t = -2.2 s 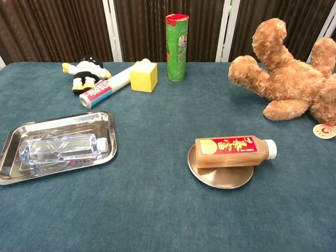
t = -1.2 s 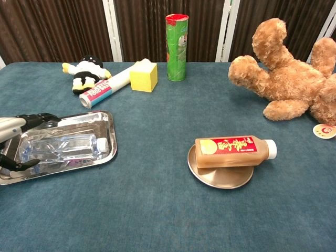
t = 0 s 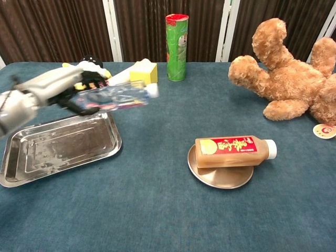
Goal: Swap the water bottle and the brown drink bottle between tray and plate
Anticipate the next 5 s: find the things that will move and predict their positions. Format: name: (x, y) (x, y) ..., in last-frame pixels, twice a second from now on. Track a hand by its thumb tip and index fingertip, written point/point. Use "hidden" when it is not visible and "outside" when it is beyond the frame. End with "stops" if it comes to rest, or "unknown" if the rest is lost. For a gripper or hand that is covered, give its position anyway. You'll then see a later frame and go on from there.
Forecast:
clear water bottle: (114, 97) (165, 104) (180, 113) stops
brown drink bottle with red label: (234, 151) (234, 151) (234, 151) (234, 151) (234, 151) (234, 152) (220, 161) (154, 182) (136, 195) stops
left robot hand: (99, 109)/(107, 87) (148, 113)/(155, 94) (158, 117)/(168, 89) outside outside outside outside outside outside outside outside
right robot hand: outside outside outside outside (252, 171)/(230, 115) (222, 171)/(212, 136) (202, 174)/(200, 142) (137, 202)/(132, 159) (126, 207)/(108, 145) (163, 128)/(157, 81) (164, 123)/(161, 86)

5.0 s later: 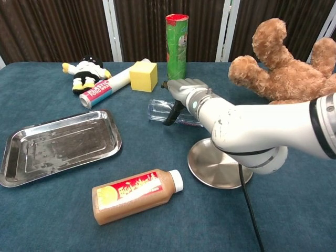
clear water bottle: (181, 113) (180, 112) (187, 103) (250, 125) (252, 148) (245, 154) stops
brown drink bottle with red label: (136, 195) (136, 195) (136, 195) (136, 195) (136, 195) (136, 195) (136, 195) (136, 195) (136, 195) (136, 195) (121, 158)
left robot hand: outside outside outside outside outside outside (0, 147)/(9, 82) (46, 200)/(82, 128) (131, 240)/(174, 171) (142, 224)/(174, 169) (126, 180)/(153, 131)
right robot hand: (164, 123)/(161, 86) (164, 121)/(168, 92) (169, 112)/(172, 86) (227, 139)/(223, 109) (235, 163)/(217, 128) (236, 164)/(211, 121) (291, 162)/(266, 97) outside outside outside outside

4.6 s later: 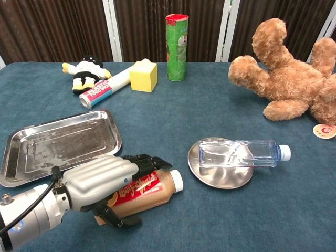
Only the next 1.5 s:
brown drink bottle with red label: (136, 195) (119, 153) (87, 129) (68, 133)
left robot hand: (141, 220)/(172, 167) (123, 174)/(151, 126) (90, 146)/(115, 106) (64, 145)/(90, 107)

